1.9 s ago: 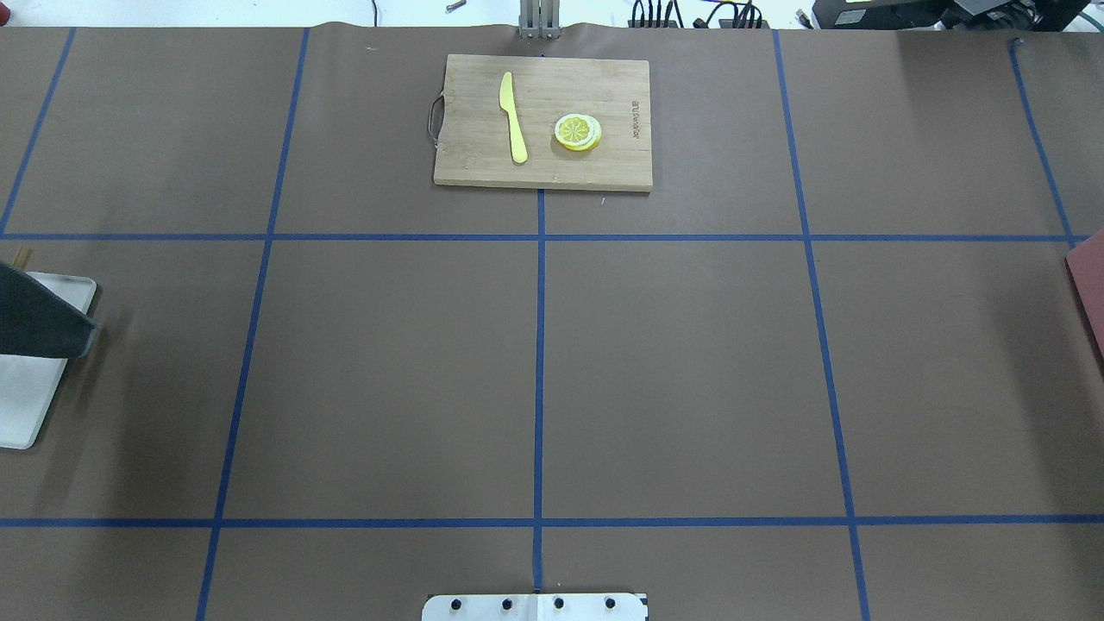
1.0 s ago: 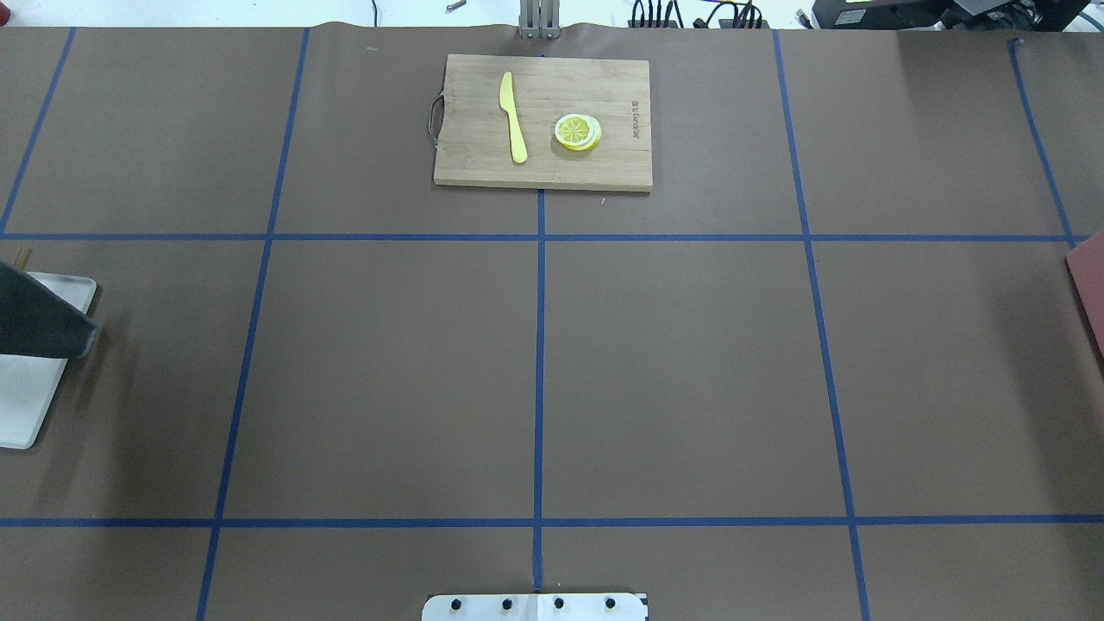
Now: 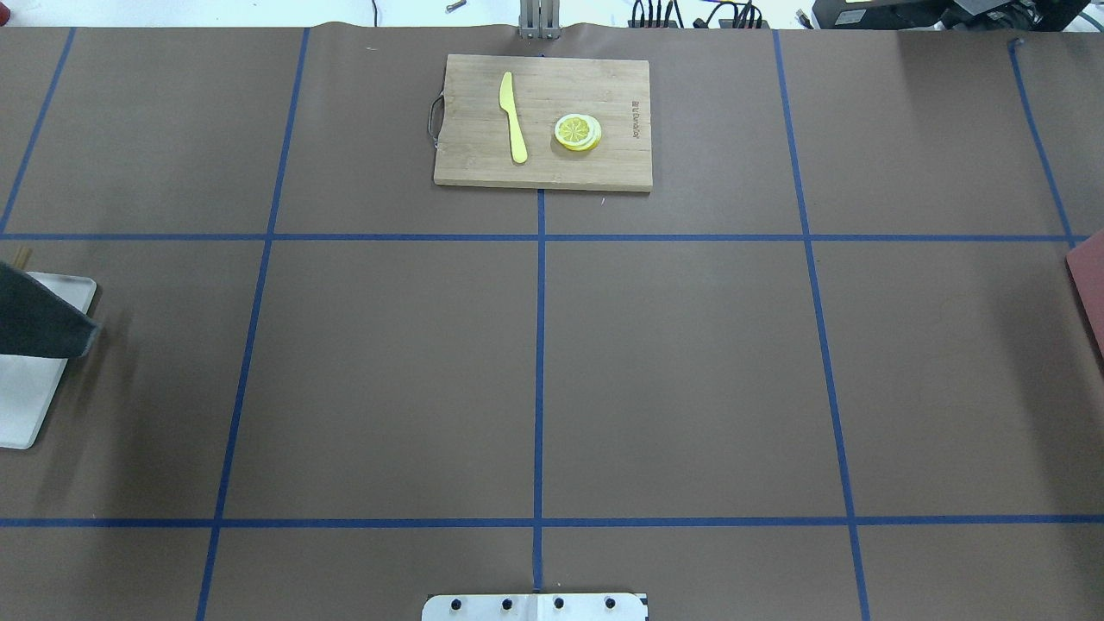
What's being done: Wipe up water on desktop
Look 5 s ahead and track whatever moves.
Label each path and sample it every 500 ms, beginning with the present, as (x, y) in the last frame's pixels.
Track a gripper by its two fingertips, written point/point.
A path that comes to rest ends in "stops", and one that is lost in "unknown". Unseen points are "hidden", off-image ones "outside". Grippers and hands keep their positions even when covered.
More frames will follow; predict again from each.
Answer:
dark gray cloth: (31, 317) (31, 317) (31, 317) (32, 317) (34, 314) (33, 314) (30, 292) (29, 264) (38, 222) (104, 161) (204, 168)
robot's left gripper: outside outside outside/(1, 307) outside/(3, 310) outside outside outside outside (12, 190)/(14, 189) (97, 155)/(99, 154) (194, 143)/(196, 142)
robot's right gripper: outside outside outside outside outside outside outside outside outside outside (1081, 179)/outside

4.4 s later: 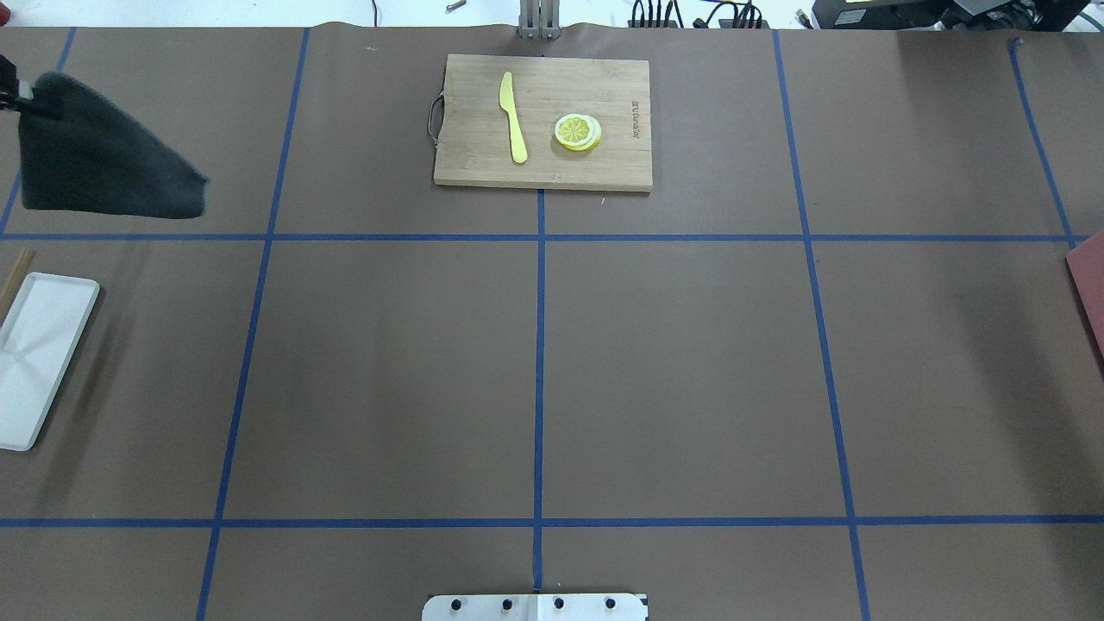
dark gray cloth: (93, 160) (193, 167) (293, 174) (384, 181) (422, 193) (447, 202) (469, 200) (492, 195) (506, 192) (515, 190) (526, 188)
robot's left gripper: (85, 156)/(86, 155) (183, 144)/(185, 143) (299, 148)/(301, 147) (373, 167)/(375, 165) (411, 179)/(412, 178) (429, 186)/(430, 185) (454, 191)/(455, 189) (472, 183)/(473, 181) (485, 172)/(486, 169) (496, 174)/(497, 171) (512, 177)/(514, 174)
robot's right gripper: outside outside (896, 165)/(946, 139) (755, 160)/(810, 140) (637, 184)/(697, 163) (579, 199)/(643, 176) (567, 202)/(632, 179) (561, 201)/(626, 180) (542, 226)/(609, 202) (535, 246)/(602, 217) (534, 254)/(601, 221)

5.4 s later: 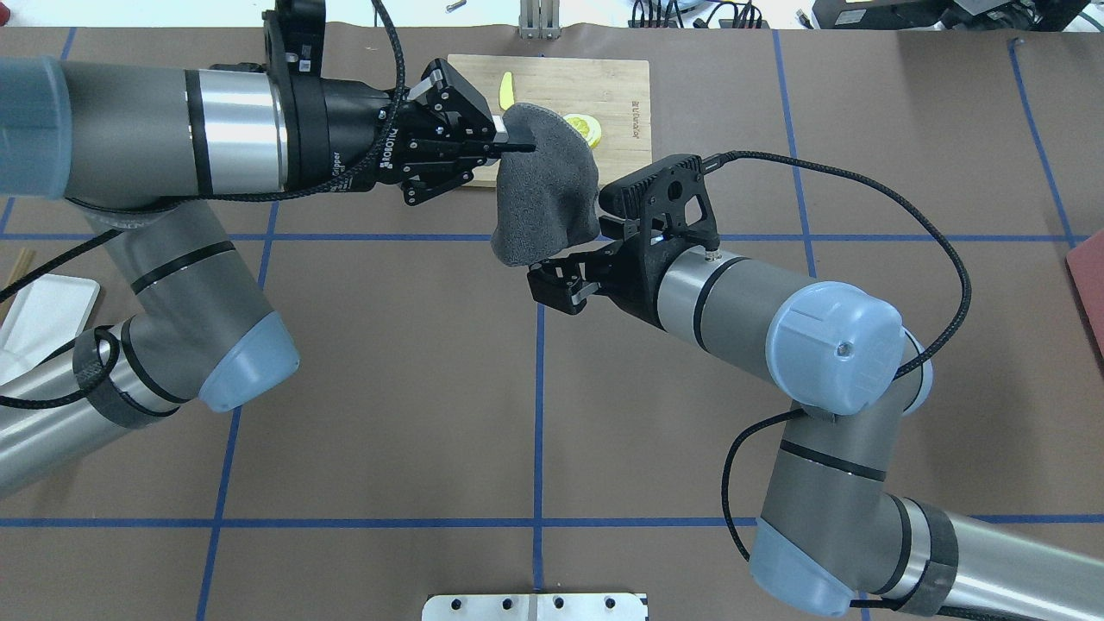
dark gray cloth: (545, 186) (543, 186) (538, 188) (536, 191) (559, 219) (609, 269) (555, 244) (584, 239) (601, 235) stops
robot's left gripper: (529, 173)/(530, 170) (533, 175)/(534, 173) (527, 178)/(528, 175) (522, 178)/(524, 174) (462, 161)/(481, 115) (341, 119)/(366, 50) (238, 95)/(274, 48) (138, 46)/(182, 36) (24, 44)/(80, 69) outside outside
robot's right gripper: (531, 258)/(598, 225) (536, 252)/(585, 228) (562, 237)/(564, 237) (572, 236)/(574, 235) (578, 234)/(579, 233) (580, 231)/(581, 231) (598, 213)/(600, 212) (607, 208)/(609, 208) stops

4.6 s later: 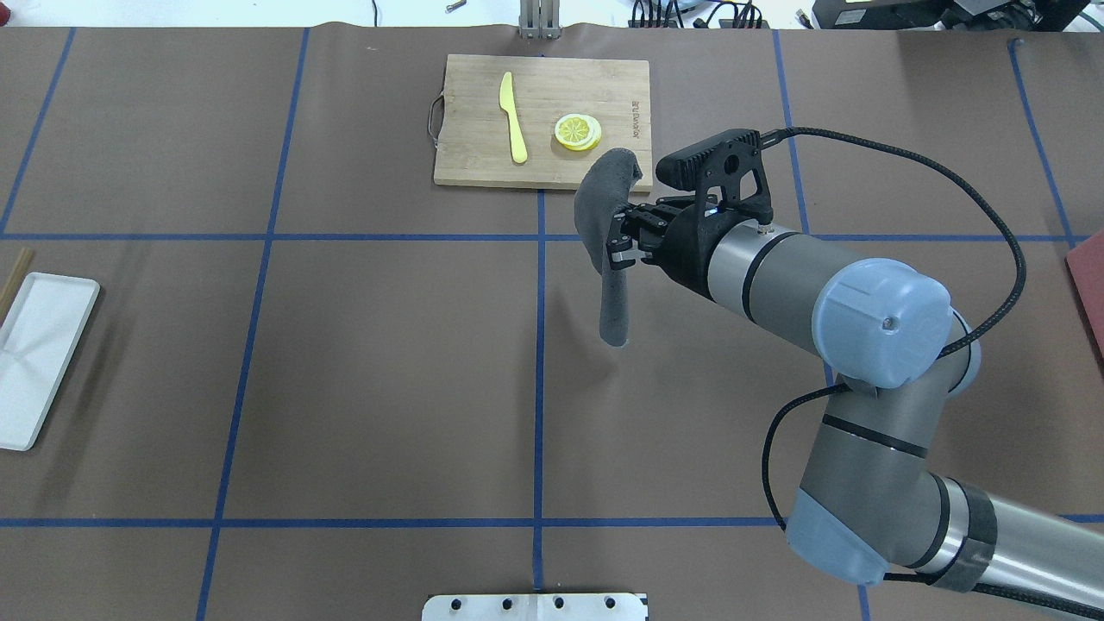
dark gray cloth: (607, 233) (609, 238) (610, 243) (653, 266) (716, 279) (719, 282) (696, 286) (668, 291) (599, 297) (545, 300) (648, 287)
robot's right gripper: (613, 210)/(614, 209) (616, 212)/(617, 211) (623, 215)/(625, 214) (687, 230)/(688, 229) (778, 234)/(780, 234) (888, 216)/(889, 216) (812, 217)/(813, 217) (631, 267)/(632, 267) (507, 283)/(508, 282) (543, 275)/(544, 274) (691, 251)/(692, 251)

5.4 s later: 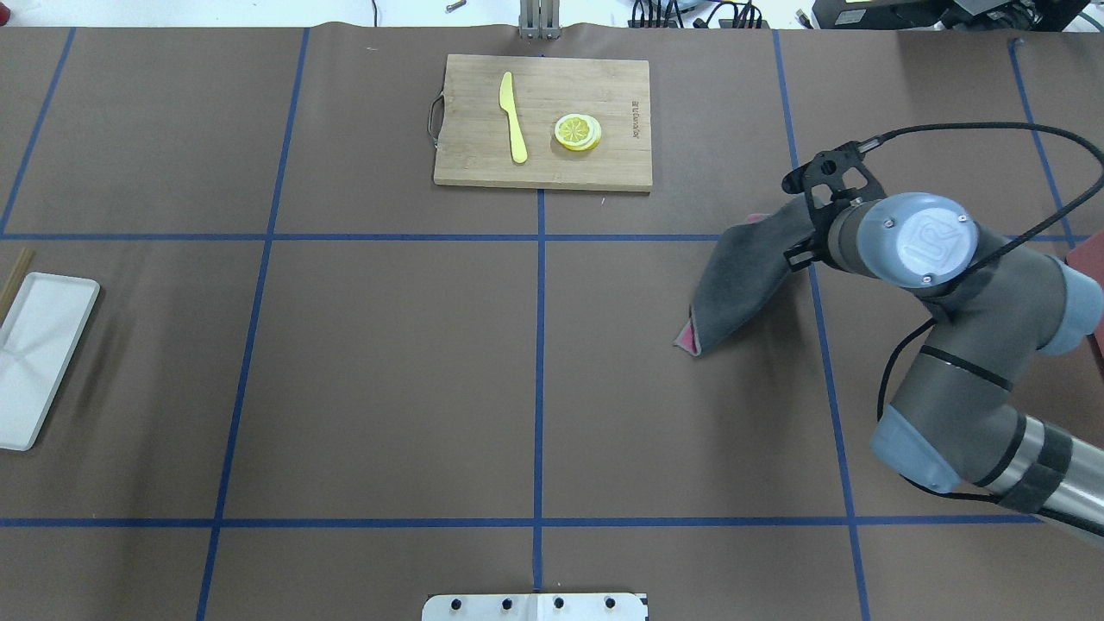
dark gray cloth: (749, 276) (781, 283) (702, 288) (623, 291) (567, 297) (656, 286) (780, 275) (874, 240) (925, 183) (1034, 204) (1099, 273)
robot's right gripper: (820, 240)/(821, 239) (842, 230)/(843, 230) (655, 256)/(656, 256) (516, 271)/(517, 271) (567, 276)/(569, 276) (720, 269)/(721, 268) (865, 239)/(867, 239) (922, 218)/(923, 217) (983, 160)/(984, 160) outside outside

